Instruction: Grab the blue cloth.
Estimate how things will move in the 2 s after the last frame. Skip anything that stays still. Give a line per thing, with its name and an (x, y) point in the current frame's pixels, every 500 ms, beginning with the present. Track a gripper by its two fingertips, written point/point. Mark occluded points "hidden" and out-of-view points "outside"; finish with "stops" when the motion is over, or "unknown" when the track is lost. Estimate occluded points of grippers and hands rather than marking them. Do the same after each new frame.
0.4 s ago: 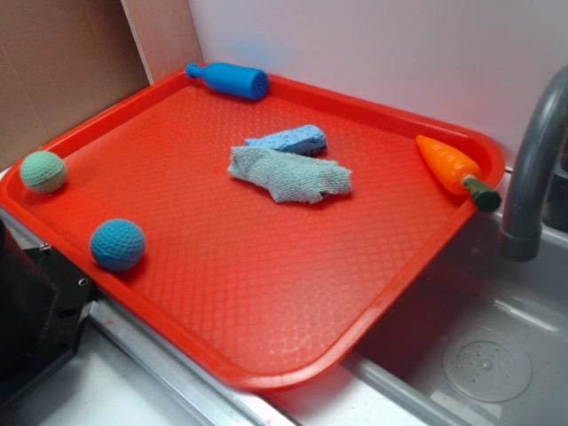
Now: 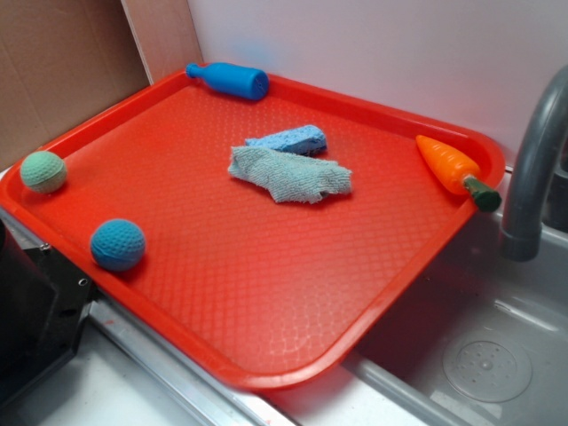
robot's right gripper: outside/(44, 12) (196, 76)/(217, 105) (246, 90)/(257, 124) (286, 120)/(291, 157) (330, 165)/(325, 202)

